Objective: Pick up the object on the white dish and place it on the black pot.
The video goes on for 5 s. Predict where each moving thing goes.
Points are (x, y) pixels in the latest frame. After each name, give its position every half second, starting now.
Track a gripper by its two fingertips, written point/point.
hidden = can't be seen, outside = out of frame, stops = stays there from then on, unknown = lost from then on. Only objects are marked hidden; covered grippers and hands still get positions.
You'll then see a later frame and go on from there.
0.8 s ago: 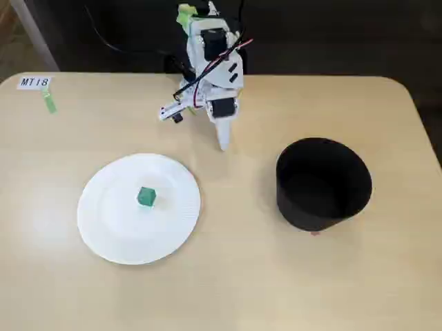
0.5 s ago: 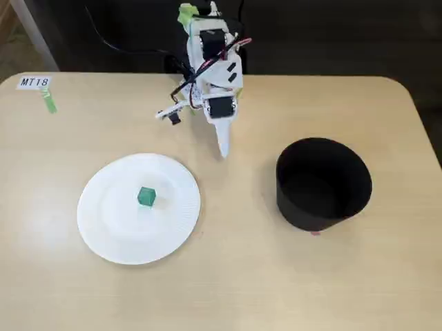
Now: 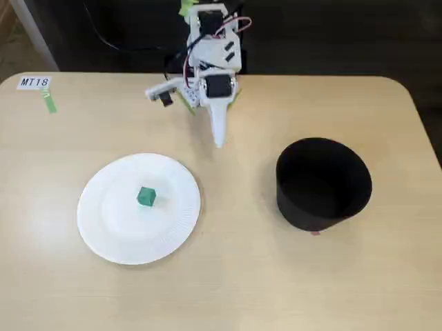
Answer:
gripper: (221, 148)/(221, 148) (187, 129)/(187, 129) (173, 138)/(173, 138) (158, 155)/(153, 168) (157, 161)/(137, 187) (158, 169)/(134, 188) (155, 178)/(134, 185) (158, 186)/(136, 190) (158, 192)/(139, 193) (155, 200)/(144, 201) (145, 202)/(135, 206)

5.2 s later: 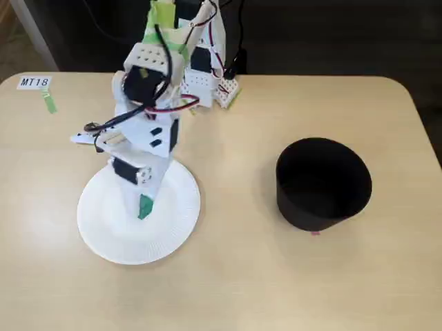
small green cube: (143, 206) (227, 173) (326, 144) (322, 178) (323, 190) stops
gripper: (147, 207)/(139, 213) (229, 173)/(233, 179) (323, 145)/(333, 148) (326, 174)/(337, 178) (313, 187)/(332, 196) (307, 182)/(309, 184) (230, 112)/(230, 112) (214, 124)/(214, 124) (215, 142)/(215, 142) (212, 149)/(212, 149) (212, 149)/(212, 149)

